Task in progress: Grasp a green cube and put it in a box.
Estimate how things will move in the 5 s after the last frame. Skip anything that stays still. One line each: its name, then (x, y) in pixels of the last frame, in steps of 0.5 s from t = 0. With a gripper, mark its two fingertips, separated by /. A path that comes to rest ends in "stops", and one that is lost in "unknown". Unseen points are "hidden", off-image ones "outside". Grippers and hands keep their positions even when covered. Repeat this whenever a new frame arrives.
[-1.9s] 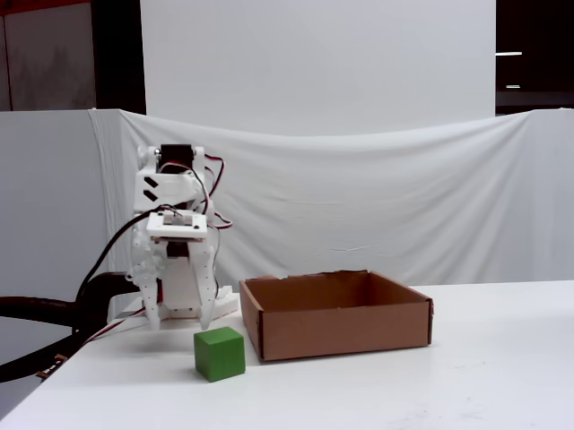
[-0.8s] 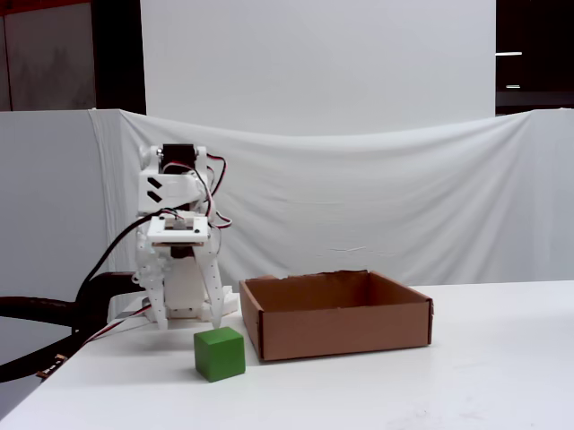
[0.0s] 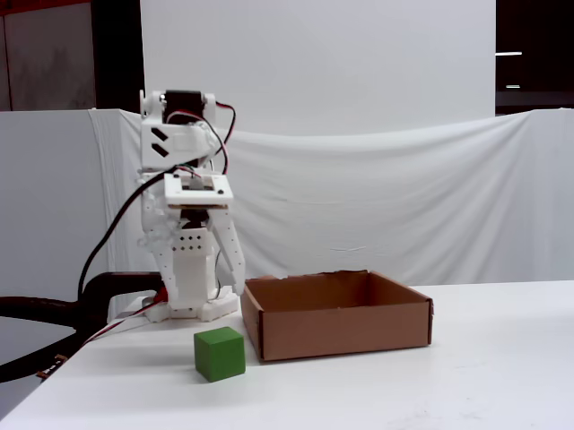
green cube: (220, 354) (220, 354) (220, 354) (220, 354) (219, 354) (228, 325) (244, 276) (284, 257) (300, 314) (299, 319) (298, 319)
white robot gripper: (174, 308)/(239, 294) (180, 323)/(247, 313) (187, 338)/(254, 331) (191, 350)/(249, 344) (194, 357)/(244, 351) (205, 329)/(251, 323) (222, 280)/(267, 273) (267, 262)/(302, 250) (283, 318)/(316, 305) (277, 311)/(318, 301) (238, 316)/(276, 310)

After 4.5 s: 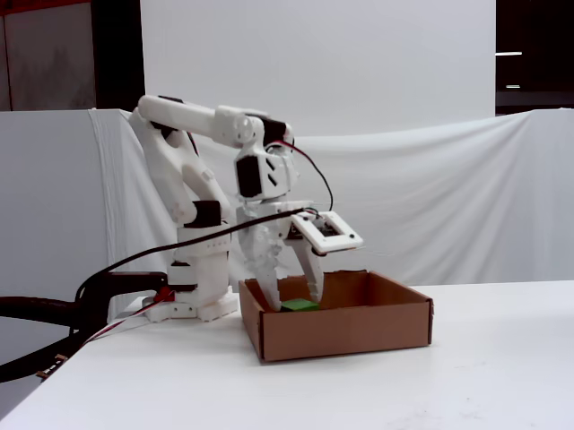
white robot gripper: (277, 311)/(318, 301) (238, 316)/(276, 310) (199, 322)/(234, 318) (167, 329)/(199, 328) (162, 328)/(189, 328) (151, 328)/(177, 328) (149, 328)/(187, 329) (150, 329)/(197, 328) stops

